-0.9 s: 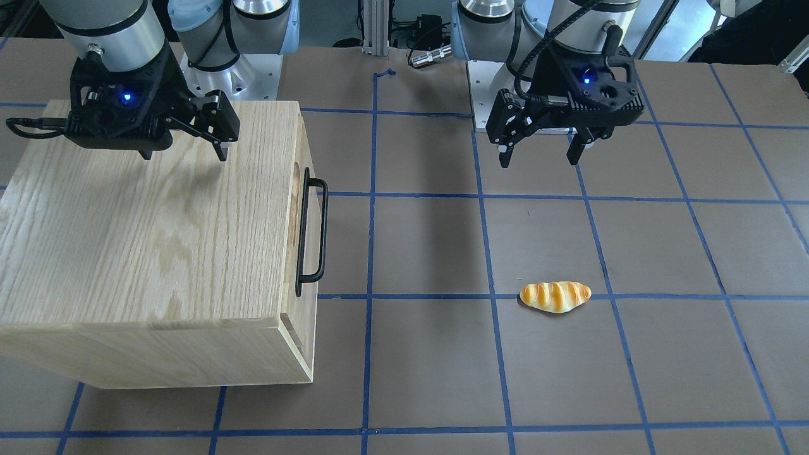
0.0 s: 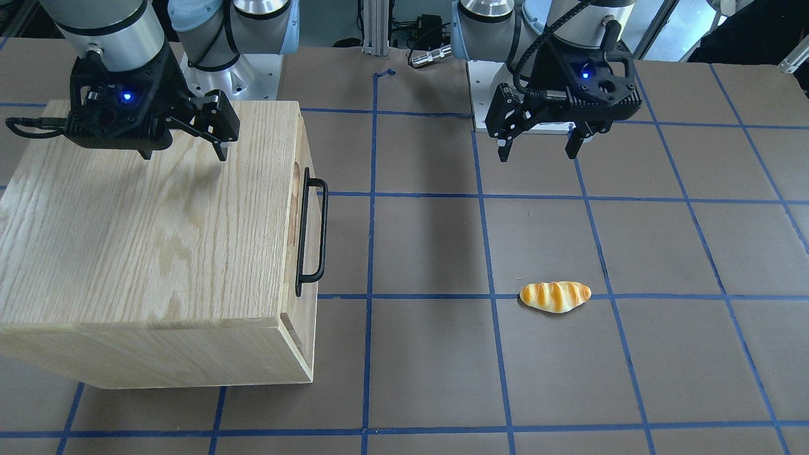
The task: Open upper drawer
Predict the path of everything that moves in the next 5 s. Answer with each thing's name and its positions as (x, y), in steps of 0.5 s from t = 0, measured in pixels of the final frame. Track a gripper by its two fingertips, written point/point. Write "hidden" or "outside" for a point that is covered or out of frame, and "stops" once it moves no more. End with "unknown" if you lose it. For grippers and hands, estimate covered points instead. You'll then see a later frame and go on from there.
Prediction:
wooden upper drawer with black handle: (220, 233) (220, 233) (220, 233) (220, 233) (220, 233) (220, 233) (242, 233) (268, 233) (307, 233) (351, 233) (366, 233)
robot's left gripper: (566, 155)/(505, 158) (564, 153)/(503, 156) (555, 160)/(495, 163) (498, 194)/(440, 190) (411, 222)/(354, 207) (371, 239)/(317, 223) (371, 242)/(319, 226) (407, 239)/(355, 230) (458, 231)/(408, 228) (503, 224)/(454, 226) (532, 221)/(482, 224)

